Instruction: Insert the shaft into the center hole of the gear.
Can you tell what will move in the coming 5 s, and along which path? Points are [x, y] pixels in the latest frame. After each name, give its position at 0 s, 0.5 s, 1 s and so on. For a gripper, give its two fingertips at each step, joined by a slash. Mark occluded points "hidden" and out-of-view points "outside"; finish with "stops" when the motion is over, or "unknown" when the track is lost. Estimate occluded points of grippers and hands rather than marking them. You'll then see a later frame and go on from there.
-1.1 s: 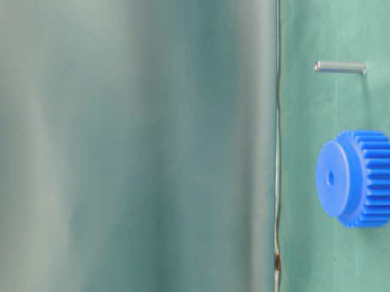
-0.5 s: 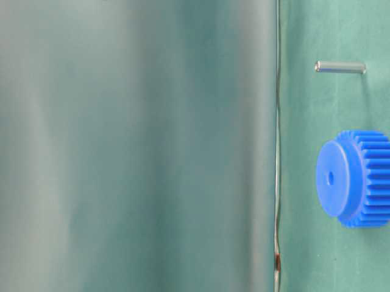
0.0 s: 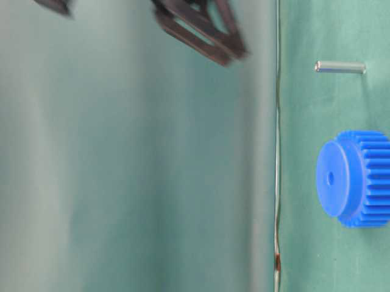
silver metal shaft: [340, 67] [340, 67] [340, 67] [324, 71] [289, 80] [271, 118] [262, 172] [285, 178] [306, 178] [302, 179] [294, 180]
black robot gripper: [244, 55]/[227, 63] [327, 69]/[299, 74] [337, 71]/[319, 75] [313, 78]/[306, 80] [277, 86]/[271, 89] [258, 125]/[253, 127] [247, 179]/[243, 180] [270, 186]/[266, 187] [291, 188]/[287, 188] [287, 189]/[283, 189] [279, 190]/[275, 190]

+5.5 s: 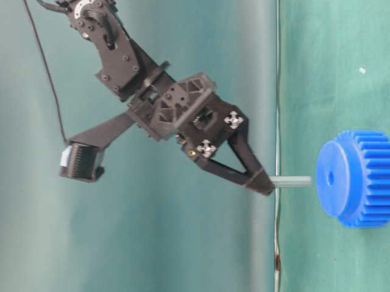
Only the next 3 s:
silver metal shaft: [286, 181] [321, 177] [341, 177] [345, 176] hidden [345, 176] [345, 176]
black robot gripper: [271, 191]/[267, 191] [306, 184]/[301, 185] [327, 184]/[322, 184] [331, 185]/[326, 185] [338, 189]/[319, 183] [275, 188]/[259, 180] [207, 157]/[202, 153]

